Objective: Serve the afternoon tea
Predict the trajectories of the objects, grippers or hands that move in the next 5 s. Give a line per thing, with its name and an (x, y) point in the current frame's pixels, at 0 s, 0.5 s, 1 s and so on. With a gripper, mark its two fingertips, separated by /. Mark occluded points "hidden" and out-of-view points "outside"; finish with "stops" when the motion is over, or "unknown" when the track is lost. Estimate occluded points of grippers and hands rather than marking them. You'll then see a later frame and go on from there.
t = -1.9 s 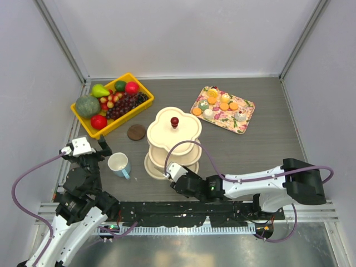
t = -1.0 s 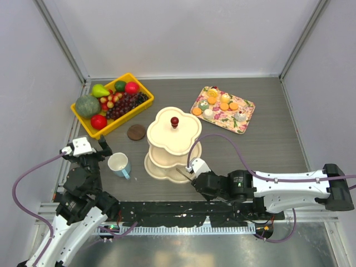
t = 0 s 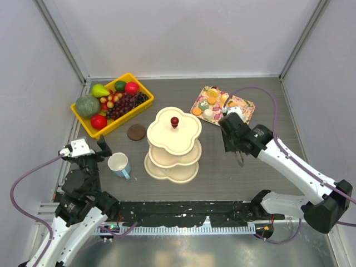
metal tongs: (233, 144) (231, 114) (228, 104) (225, 100) (225, 100) (225, 98) (231, 96) (239, 106) (235, 136) (226, 164) (215, 177)
yellow roll cake with red topping: (212, 92) (212, 92) (212, 92) (212, 92) (211, 92) (211, 90) (218, 84) (229, 87) (223, 116) (211, 145) (196, 162)
robot's left gripper: (77, 140)/(101, 134) (78, 140)/(103, 134) (82, 139)/(106, 134) (85, 138)/(109, 134) (85, 137)/(110, 134) (86, 137)/(110, 134) (84, 138)/(108, 134) stops
robot's right gripper: (229, 145)/(238, 143) (229, 112)/(236, 110) (226, 103)/(232, 99) (225, 104)/(232, 99) (224, 105)/(231, 99) (224, 105)/(229, 101) (229, 94)/(235, 91) (236, 111)/(243, 110) (232, 147)/(238, 146) (221, 171)/(227, 169) (209, 182)/(215, 179)

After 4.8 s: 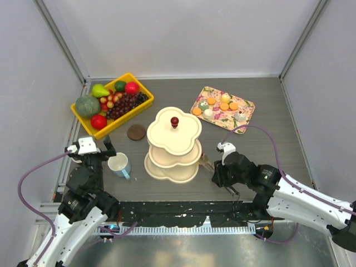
metal tongs: (218, 175) (208, 182) (205, 184) (212, 182) (223, 179) (233, 162) (233, 139) (220, 124) (216, 123) (218, 123) (217, 129)
yellow roll cake with red topping: (201, 159) (187, 168) (184, 169) stops
robot's right gripper: (213, 180)/(219, 177) (204, 187)/(209, 183) (201, 189)/(210, 182) (210, 190)/(219, 183) (218, 184)/(226, 180) (232, 167)/(240, 165) (230, 141)/(238, 140) (216, 129)/(226, 126) (213, 129)/(223, 126) (218, 128)/(225, 125) (226, 124)/(234, 122)

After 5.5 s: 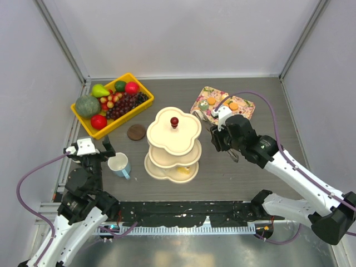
metal tongs: (216, 136) (211, 143) (207, 147) (205, 149) (200, 148) (201, 149) (210, 151) (224, 145) (237, 134) (242, 123) (242, 123)
robot's right gripper: (213, 141)/(220, 137) (205, 146)/(212, 141) (202, 150)/(208, 144) (199, 152)/(205, 146) (193, 151)/(199, 144) (194, 151)/(201, 142) (204, 152)/(213, 142) (220, 152)/(230, 144) (237, 138)/(249, 135) (239, 130)/(251, 128) (237, 131)/(248, 130)

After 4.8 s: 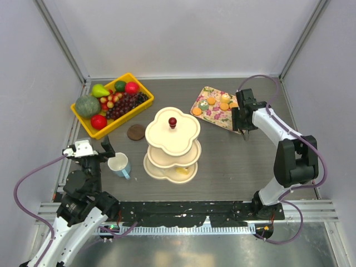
metal tongs: (242, 123) (242, 125) (236, 129) (228, 146) (222, 162) (209, 168) (195, 167) (187, 164) (185, 163) (209, 167) (227, 160)
pale grey cupcake: hidden hidden (226, 110) (211, 124) (197, 143) (182, 153) (167, 154) (160, 151) stops
robot's right gripper: (237, 130)/(249, 130) (238, 131)/(246, 131) (235, 131)/(243, 129) (222, 151)/(230, 147) (217, 169)/(224, 163) (208, 179)/(212, 172) (193, 173)/(197, 166) (185, 169)/(190, 161) (184, 169)/(192, 158) (205, 175)/(211, 165) (222, 166)/(231, 158)

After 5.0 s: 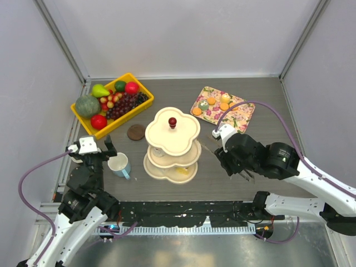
metal tongs: (228, 159) (223, 130) (213, 108) (214, 112) (215, 116) (223, 118) (225, 133) (218, 147) (211, 152) (215, 147) (230, 132)
green cupcake: (204, 105) (204, 105) hidden hidden hidden (220, 103) (211, 117) hidden hidden hidden hidden
robot's right gripper: (223, 164)/(232, 157) (223, 136)/(232, 133) (209, 117)/(218, 114) (206, 117)/(216, 113) (212, 123)/(219, 120) (223, 123)/(230, 120) (222, 136)/(229, 132) (212, 155)/(218, 150) (202, 158)/(210, 151) (205, 156)/(216, 146) (227, 139)/(239, 135)

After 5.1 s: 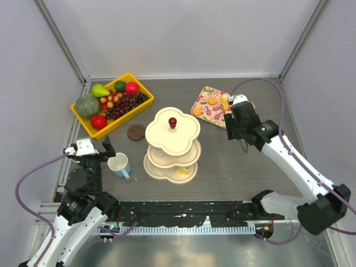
metal tongs: (235, 128) (234, 106) (230, 101) (231, 104) (238, 104) (231, 132) (223, 159) (214, 167) (210, 165) (221, 161) (228, 159)
yellow cupcake: (225, 98) (225, 98) hidden hidden (229, 90) (215, 114) (197, 143) (184, 157) (179, 158) stops
robot's right gripper: (231, 132)/(243, 130) (231, 114)/(242, 112) (226, 108)/(237, 106) (228, 112)/(236, 110) (235, 107)/(242, 105) (228, 136)/(235, 133) (219, 164)/(225, 160) (208, 172)/(212, 167) (201, 171)/(210, 162) (212, 171)/(221, 162) (229, 157)/(240, 152)

